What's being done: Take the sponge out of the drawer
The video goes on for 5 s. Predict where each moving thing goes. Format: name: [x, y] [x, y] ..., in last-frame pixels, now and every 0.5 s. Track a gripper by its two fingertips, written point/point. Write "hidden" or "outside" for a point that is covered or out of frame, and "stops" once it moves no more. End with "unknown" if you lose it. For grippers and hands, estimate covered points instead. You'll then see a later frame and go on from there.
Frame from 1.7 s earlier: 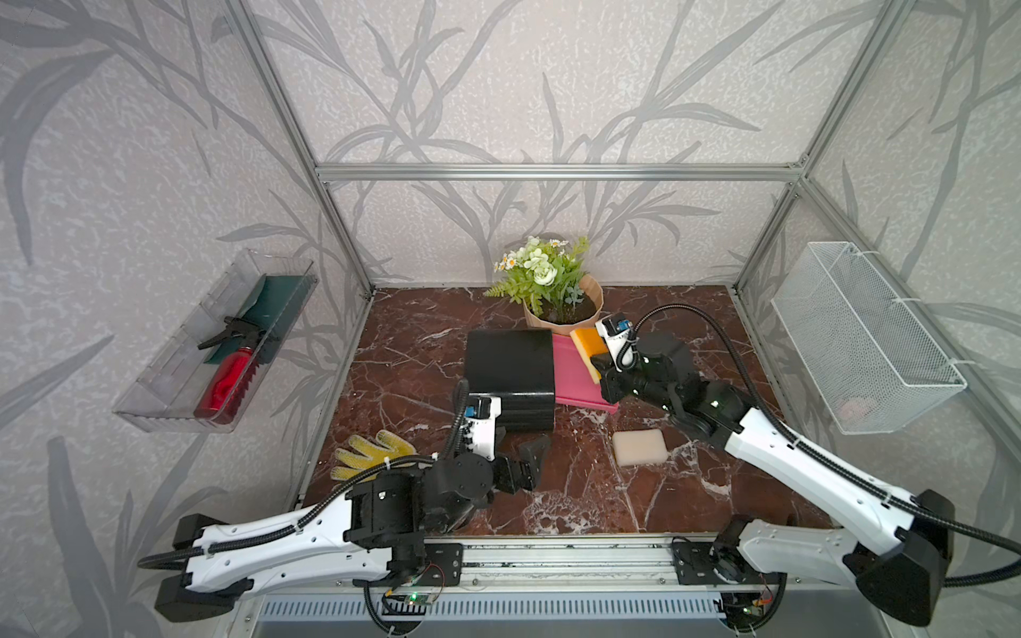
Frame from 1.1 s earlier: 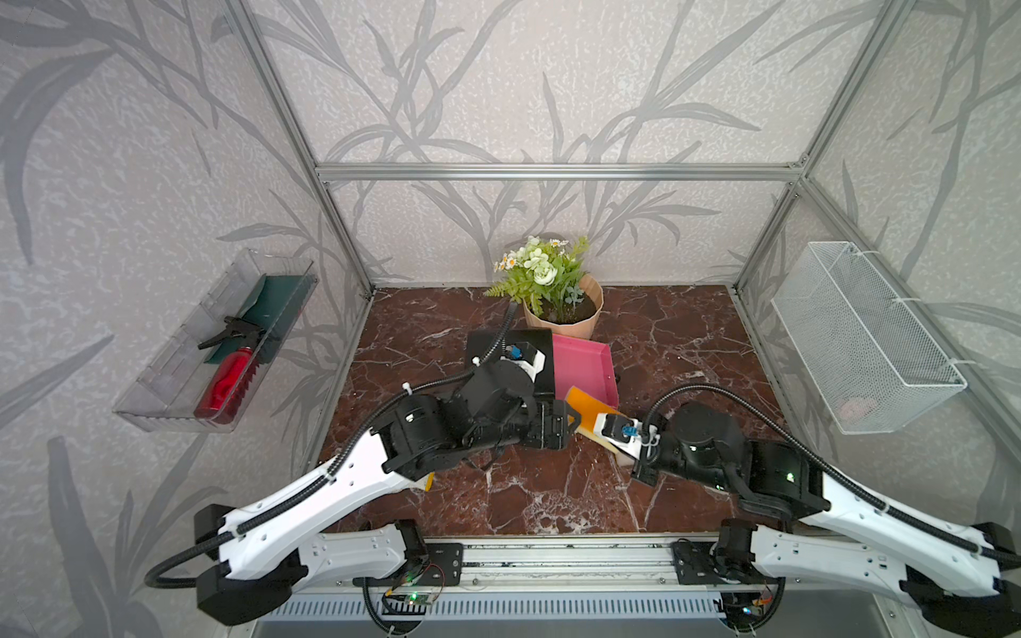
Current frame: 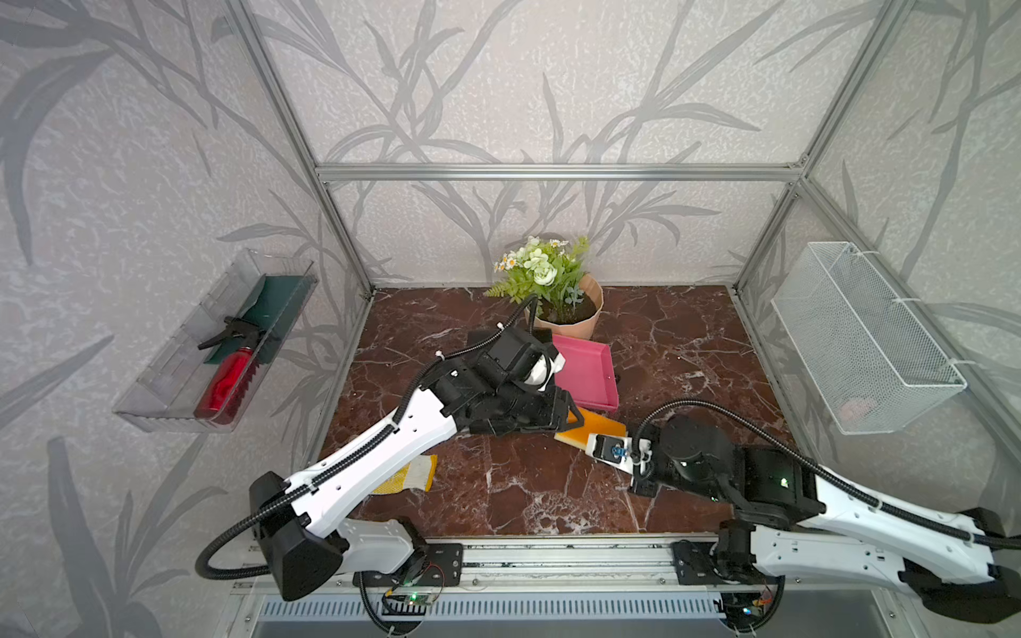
orange sponge: [590, 432] [586, 435] [582, 444] [582, 472] [584, 464] [585, 459] stops
robot's left gripper: [564, 422]/[583, 421] [578, 415]/[578, 415] [563, 426]/[563, 426] [569, 458]/[569, 458] [569, 453]/[569, 453] [568, 447]/[568, 447] [565, 439]/[574, 440] [557, 436]/[574, 439] [527, 413]/[572, 423] [463, 375]/[508, 371] [460, 390]/[499, 383]
robot's right gripper: [595, 447]/[595, 447] [597, 448]/[597, 448] [605, 433]/[628, 395] [624, 417]/[660, 381] [626, 421]/[662, 386] [628, 420]/[663, 386] [626, 421]/[661, 386] [624, 419]/[661, 384] [637, 393]/[681, 374] [631, 397]/[671, 385] [623, 399]/[661, 391]

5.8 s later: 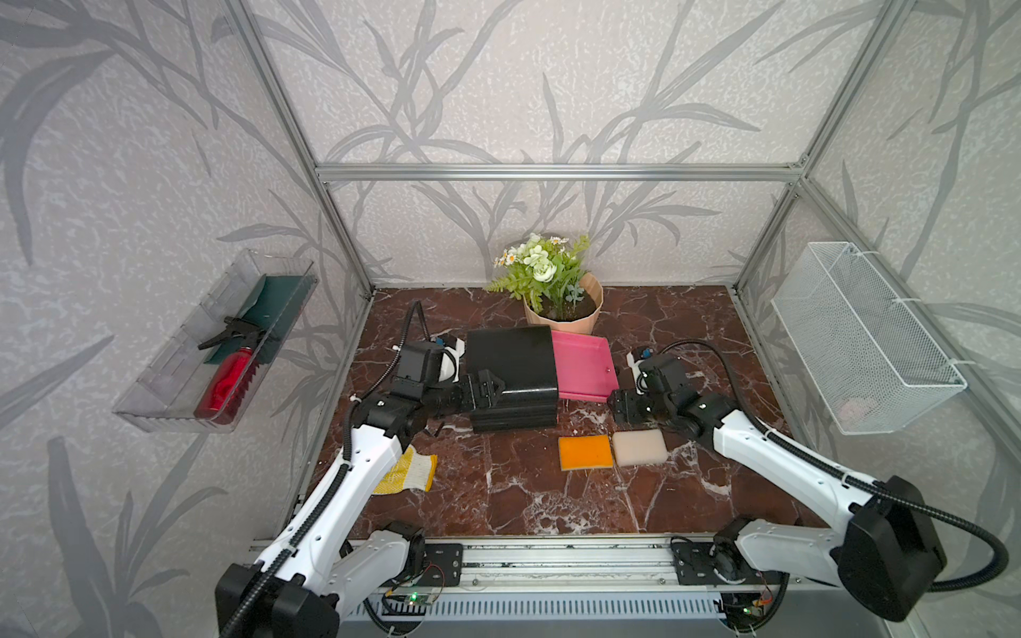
pink drawer: [584, 367] [581, 366] [581, 365] [583, 364] [585, 366] [569, 370] [563, 372] [563, 372] hidden hidden hidden
robot's left gripper: [470, 392]/[504, 385] [471, 392]/[504, 385] [471, 392]/[504, 385] [475, 395]/[506, 388] [480, 395]/[510, 387] [481, 396]/[510, 388] [481, 396]/[510, 388] [482, 396]/[511, 388] [483, 396]/[511, 387] [482, 386]/[509, 375] [475, 375]/[502, 363]
robot's right gripper: [608, 400]/[638, 396] [604, 389]/[630, 388] [603, 385]/[616, 385] [612, 383]/[612, 383] [616, 382]/[617, 382] [584, 378]/[597, 375] [606, 357]/[641, 355] [602, 395]/[634, 391] [573, 406]/[603, 398] [564, 395]/[595, 388] [554, 384]/[586, 378]

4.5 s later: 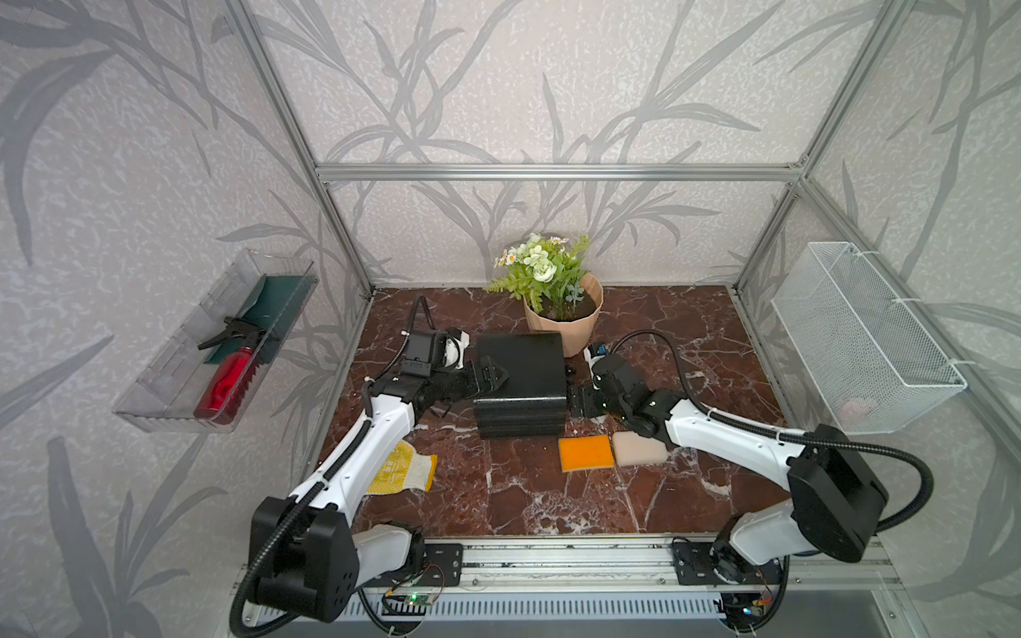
robot's left gripper: [482, 385]/[509, 374] [475, 375]/[501, 363] [468, 371]/[496, 359] [466, 340]/[499, 338] [488, 365]/[520, 369] [493, 365]/[523, 369] [495, 361]/[525, 365] stops
robot's right gripper: [563, 394]/[594, 387] [554, 384]/[585, 377] [550, 379]/[582, 373] [581, 365]/[609, 363] [564, 378]/[579, 382] [556, 380]/[565, 385] [553, 379]/[558, 384] [553, 377]/[555, 380] [554, 376]/[556, 379] [599, 372]/[601, 376] [612, 369]/[615, 373]

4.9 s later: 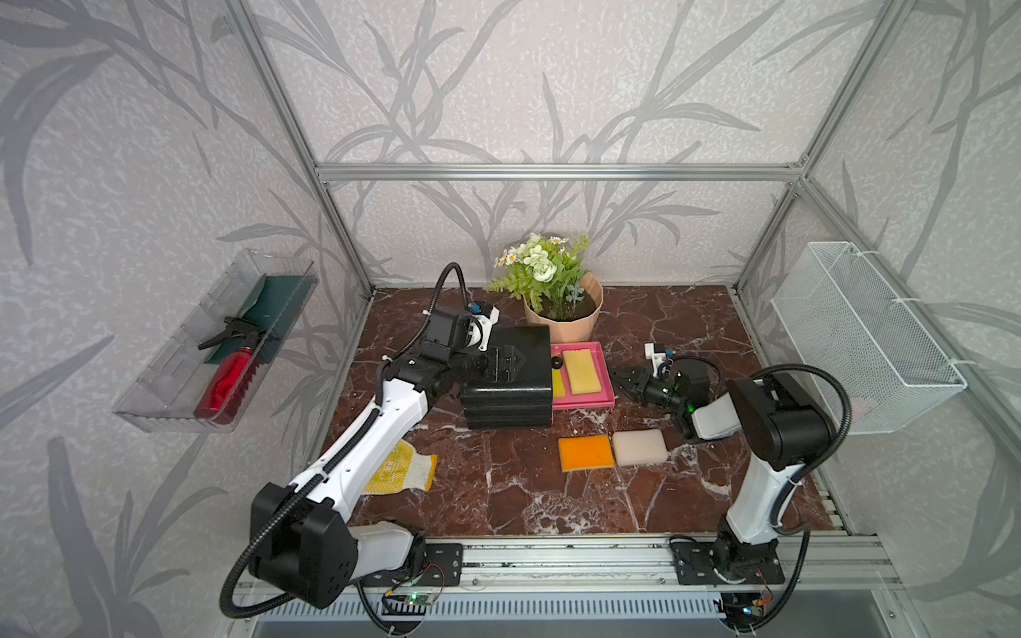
bright yellow sponge: [550, 376] [558, 376] [571, 378] [573, 378] [573, 378] [571, 378] [568, 378] [565, 378] [564, 377] [574, 369] [594, 368]
robot's right gripper: [609, 371]/[611, 375] [618, 368]/[626, 374] [611, 359]/[628, 359] [582, 385]/[598, 382] [569, 388]/[585, 384] [558, 385]/[573, 381] [555, 384]/[572, 380] [560, 384]/[577, 379] [556, 387]/[572, 385] [568, 382]/[568, 382] [604, 372]/[605, 372]

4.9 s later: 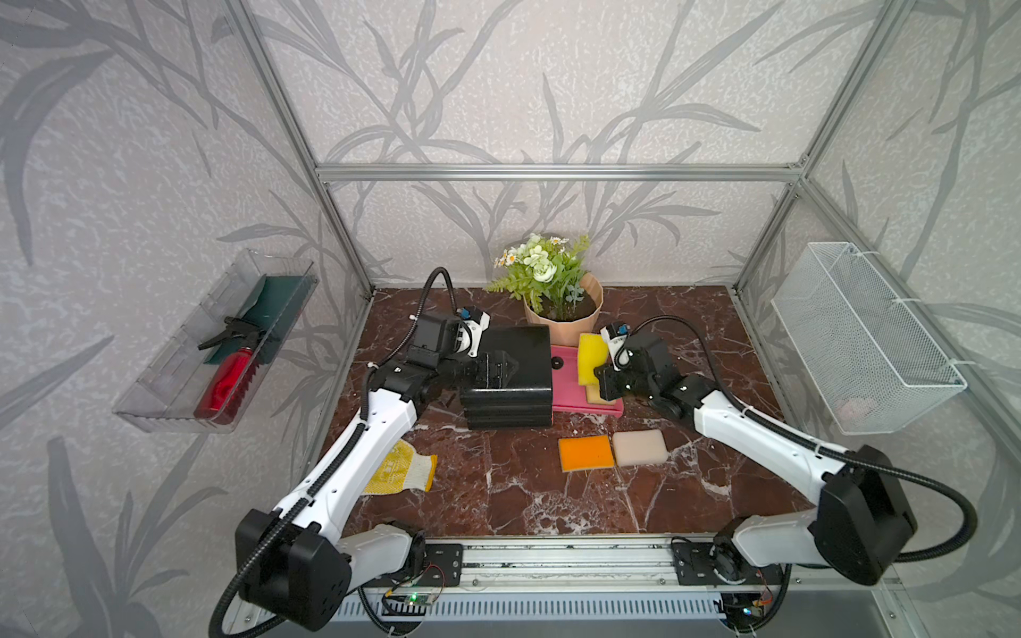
bright yellow sponge: [594, 359] [595, 394] [585, 421] [578, 423] [551, 436] [518, 453] [523, 458] [528, 458] stops
robot's left gripper: [489, 363]/[519, 365] [541, 371]/[568, 388] [566, 396]/[588, 415] [574, 403]/[574, 403] [540, 416]/[540, 416] [502, 444]/[502, 444] [507, 454]/[507, 454] [513, 455]/[513, 455] [507, 456]/[516, 453] [491, 448]/[515, 441] [495, 392]/[539, 393]
robot's right gripper: [595, 371]/[595, 371] [604, 407]/[604, 407] [593, 432]/[593, 432] [587, 434]/[587, 433] [597, 401]/[618, 380] [603, 396]/[628, 379] [607, 394]/[634, 378] [610, 393]/[638, 378] [614, 392]/[642, 377] [614, 391]/[645, 376] [621, 389]/[658, 379]

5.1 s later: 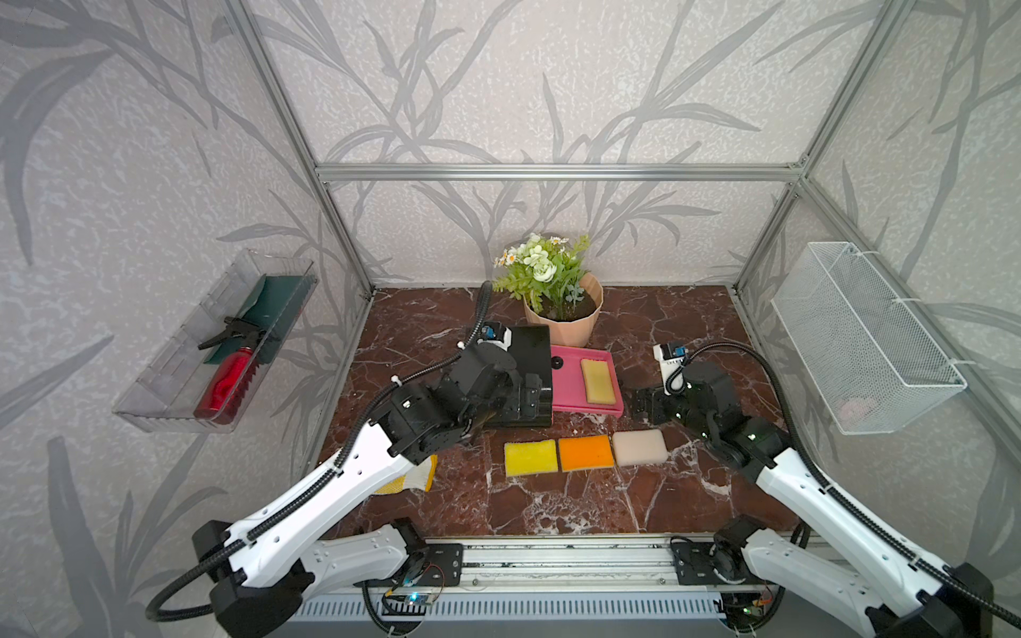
pale yellow sponge: [598, 381] [598, 381] [598, 381] [598, 381] [597, 381] [595, 376] [603, 371] [604, 382] [602, 397] [603, 408] [619, 446]
robot's left gripper: [496, 378]/[541, 383] [468, 350]/[511, 355] [467, 363]/[507, 365] [473, 361]/[512, 363] [472, 360]/[510, 361] [470, 358]/[508, 359] [498, 356]/[529, 356] [559, 386]/[585, 389] [590, 406]/[592, 406] [592, 399]/[592, 399] [594, 421]/[594, 421]
robot's right gripper: [623, 388]/[659, 380] [621, 390]/[656, 384] [600, 390]/[627, 386] [579, 385]/[603, 379] [579, 383]/[595, 380] [588, 381]/[588, 381] [601, 371]/[601, 371] [590, 419]/[590, 419] [597, 428]/[597, 428] [605, 427]/[618, 404] [639, 394]/[682, 374]

